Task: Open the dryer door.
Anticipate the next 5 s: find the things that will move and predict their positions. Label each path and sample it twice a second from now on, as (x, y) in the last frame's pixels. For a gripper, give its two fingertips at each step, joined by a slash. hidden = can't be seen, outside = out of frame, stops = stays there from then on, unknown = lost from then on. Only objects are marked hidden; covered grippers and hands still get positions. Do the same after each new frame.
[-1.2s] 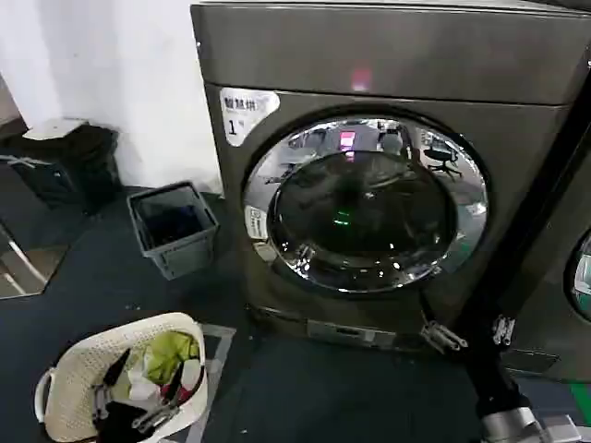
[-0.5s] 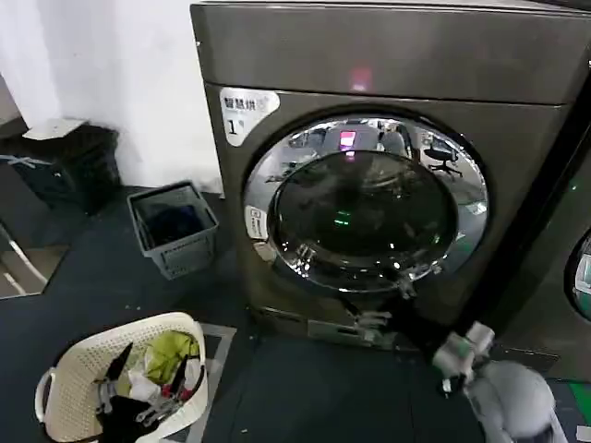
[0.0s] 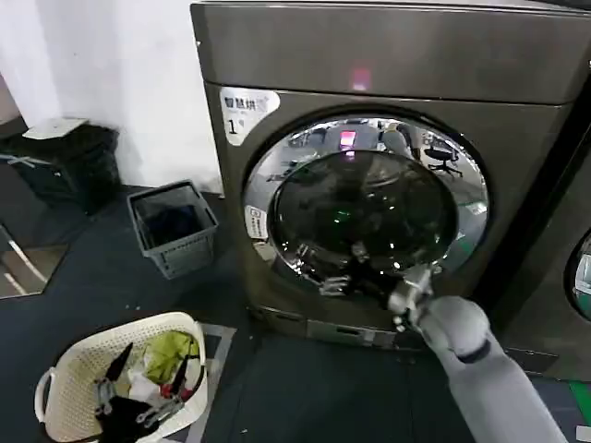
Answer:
round chrome-rimmed dryer door: (366, 205) (366, 205) (365, 207) (363, 218) (362, 234) (368, 248) (374, 263) (386, 282) (428, 313) (488, 329) (531, 329)
left gripper: (132, 342)/(187, 355) (134, 345)/(189, 358) (135, 345)/(189, 359) (125, 328)/(175, 340) (122, 302)/(167, 315) (181, 286)/(216, 312) (241, 269)/(265, 310) (297, 258)/(314, 309) (343, 274)/(366, 322) (399, 297)/(421, 348) (456, 314)/(479, 373)
right gripper: (301, 273)/(336, 246) (262, 259)/(295, 230) (243, 259)/(275, 226) (246, 289)/(271, 249) (265, 327)/(279, 279) (312, 348)/(322, 292) (359, 368)/(365, 306) (424, 386)/(427, 319) (536, 392)/(540, 330) outside outside

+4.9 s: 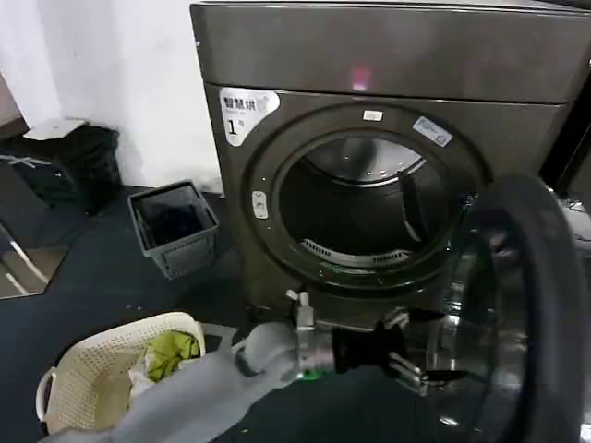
round chrome-rimmed dryer door: (526, 331) (551, 320) (576, 309) (579, 305) stops
left gripper: (445, 315)/(467, 374) (499, 312)/(528, 371) (552, 310)/(588, 368) (529, 301)/(563, 354) (514, 292)/(548, 344) (552, 302)/(585, 369) (438, 293)/(463, 353) (306, 303)/(313, 350) (208, 309)/(211, 355) (154, 322)/(151, 367) (135, 327)/(129, 372)

